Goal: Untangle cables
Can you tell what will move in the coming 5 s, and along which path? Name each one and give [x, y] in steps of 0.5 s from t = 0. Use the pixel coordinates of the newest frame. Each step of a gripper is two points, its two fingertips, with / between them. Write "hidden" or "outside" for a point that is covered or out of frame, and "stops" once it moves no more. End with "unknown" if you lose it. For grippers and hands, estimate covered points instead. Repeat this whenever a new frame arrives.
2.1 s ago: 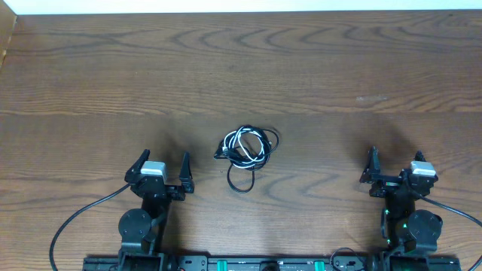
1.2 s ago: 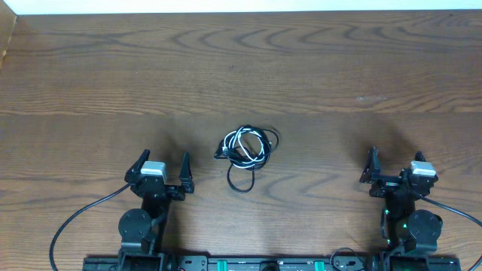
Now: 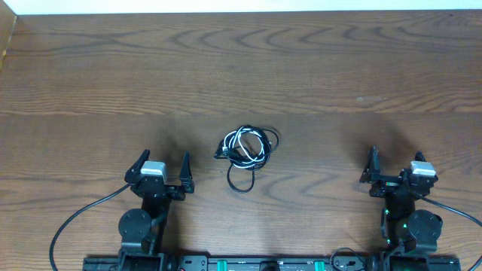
black cable: [248, 153] [248, 153] [248, 153] [248, 153] [248, 153] [248, 153] [248, 153] [248, 153] [249, 152] [247, 139] [253, 140]
white cable: [244, 148] [244, 148] [244, 148] [244, 148] [244, 148] [244, 148] [244, 148] [244, 148] [246, 146] [249, 130] [254, 130]
robot's left gripper: [150, 151]/[187, 155] [151, 151]/[188, 155] [162, 145]/[199, 158] [174, 142]/[210, 164] [203, 128]/[235, 146] [261, 132]/[292, 158] [263, 124]/[288, 146] [247, 126]/[276, 139] [254, 137]/[278, 138] [268, 132]/[269, 132] [277, 104]/[279, 104]

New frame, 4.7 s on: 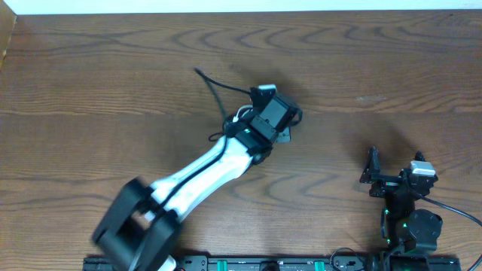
black cable: [246, 132] [257, 143] [265, 148] [269, 149] [270, 149] [272, 149] [275, 151] [280, 160] [284, 168] [277, 165] [246, 158]
white cable: [250, 123] [255, 133] [259, 141] [261, 143] [263, 144] [265, 144] [268, 146] [274, 155] [278, 163] [270, 167] [238, 162]
robot's left gripper: [272, 118]/[274, 118] [275, 110]/[277, 110] [273, 117]/[274, 115] [271, 116]/[273, 115] [271, 118]/[272, 116] [271, 126]/[271, 124] [282, 114]/[284, 112] [279, 124]/[280, 122] [293, 139]/[294, 137] [277, 142]/[278, 140] [220, 141]/[221, 139]
robot's right gripper: [373, 149]/[414, 153] [373, 149]/[414, 153] [357, 150]/[382, 152] [328, 174]/[339, 166] [324, 179]/[332, 172] [322, 176]/[327, 178] [325, 163]/[324, 165] [324, 159]/[324, 163] [296, 177]/[299, 173] [303, 177]/[303, 177] [322, 184]/[322, 184]

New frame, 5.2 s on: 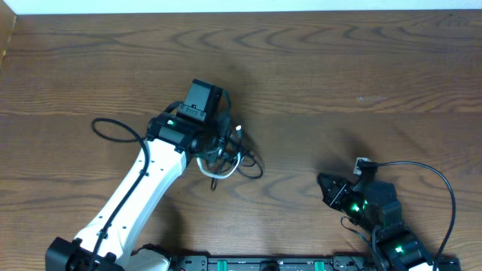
black cable: [229, 156] [261, 129] [281, 132] [299, 143] [304, 150] [291, 139] [291, 136] [293, 140] [290, 140] [284, 136] [291, 143]
white cable: [221, 158] [258, 124] [283, 126] [304, 133] [309, 145] [294, 130] [291, 126] [289, 131] [285, 131] [279, 128] [287, 136]
robot's left gripper: [227, 135]/[228, 134] [275, 115]/[277, 115] [294, 124]/[296, 124] [318, 137]/[319, 137] [324, 140]/[326, 140] [305, 128]/[307, 128] [316, 128]/[317, 128] [312, 132]/[313, 131] [305, 126]/[306, 125] [297, 121]/[299, 120] [307, 131]/[308, 131]
robot's right gripper: [318, 175]/[319, 175] [300, 167]/[304, 177] [311, 156]/[309, 170] [313, 158]/[311, 166] [309, 155]/[304, 175] [307, 158]/[303, 178] [309, 152]/[301, 171] [314, 146]/[304, 166] [313, 147]/[303, 167] [314, 144]/[301, 170] [316, 142]/[304, 163]

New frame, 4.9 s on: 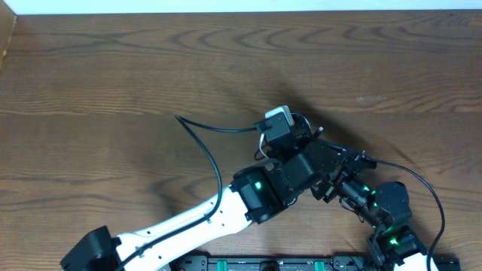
black cable: [290, 142] [293, 146] [296, 150] [296, 160] [288, 173] [285, 181] [289, 185] [291, 183] [286, 161] [283, 139] [288, 145]
white cable: [285, 135] [291, 140] [295, 145] [298, 161] [298, 180] [300, 190] [303, 191] [305, 187] [295, 163] [282, 141] [288, 148]
robot's left gripper: [305, 129]/[306, 129] [314, 140]/[315, 139] [314, 144]/[316, 143] [256, 121]/[258, 121] [190, 134]/[216, 121] [234, 166]/[262, 152] [274, 193]/[300, 174] [292, 194]/[294, 193] [278, 159]/[280, 158] [267, 140]/[269, 140] [274, 142]/[275, 143]
robot's right gripper: [316, 141]/[303, 163] [317, 152]/[313, 159] [317, 155]/[317, 155] [326, 178]/[326, 178] [331, 178]/[331, 178] [335, 183]/[335, 183] [337, 185]/[337, 185] [338, 186]/[338, 186] [336, 190]/[336, 190] [321, 166]/[331, 172] [308, 159]/[317, 158]

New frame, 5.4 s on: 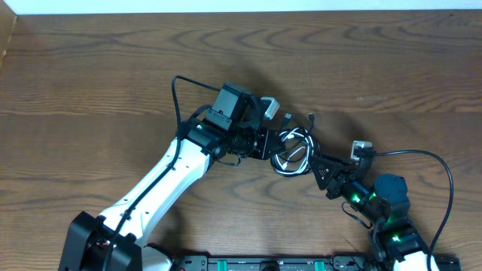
black cable: [292, 149] [291, 152] [269, 142] [282, 147] [295, 154] [298, 157] [293, 154] [294, 151] [293, 156] [295, 159] [298, 162]
white cable: [292, 153] [291, 154] [268, 146] [282, 152] [296, 159] [297, 161] [292, 158] [295, 154] [294, 160] [295, 162] [296, 167]
robot's left gripper: [281, 148]/[283, 148] [284, 151]/[286, 151] [253, 139]/[255, 139] [274, 144]/[275, 144] [287, 151]/[288, 152] [290, 154]/[291, 154] [287, 150]/[288, 150] [289, 147]/[290, 147] [288, 153]/[289, 153] [291, 155]/[292, 155] [301, 160]/[302, 160]
robot's right gripper: [311, 158]/[320, 157] [316, 157]/[316, 157] [313, 153]/[313, 153] [315, 163]/[317, 160] [321, 160]/[324, 159] [324, 163]/[326, 163] [315, 168]/[318, 168] [314, 171]/[317, 172] [316, 160]/[320, 159] [317, 159]/[320, 157] [313, 162]/[315, 161]

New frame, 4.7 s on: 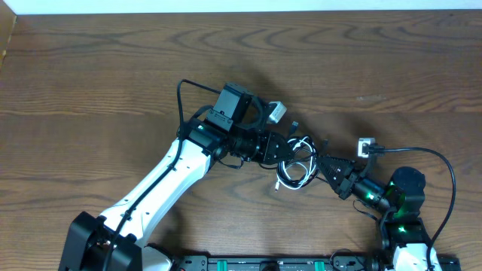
black cable: [296, 160] [299, 163] [293, 151] [275, 152] [280, 153] [297, 156] [305, 160] [304, 158] [276, 134] [231, 118] [245, 109]
white cable: [296, 163] [297, 169] [287, 153] [259, 152] [266, 151] [290, 156] [303, 163] [303, 163] [273, 141] [221, 131] [247, 117]
robot's left gripper: [292, 156]/[293, 156] [303, 162]/[304, 163] [274, 142]/[275, 142] [248, 142]/[249, 141] [264, 139]/[265, 139] [278, 141]/[279, 141] [301, 156]/[302, 157] [303, 162]/[305, 162] [246, 142]/[247, 142] [191, 134]/[192, 133] [265, 133]/[267, 133]
robot's right gripper: [317, 160]/[320, 159] [313, 161]/[313, 161] [309, 161]/[309, 161] [330, 157]/[330, 157] [326, 159]/[328, 157] [316, 160]/[319, 160] [316, 146]/[320, 153] [331, 139]/[331, 140] [349, 127]/[349, 127] [388, 130]/[388, 130] [356, 141]/[357, 140]

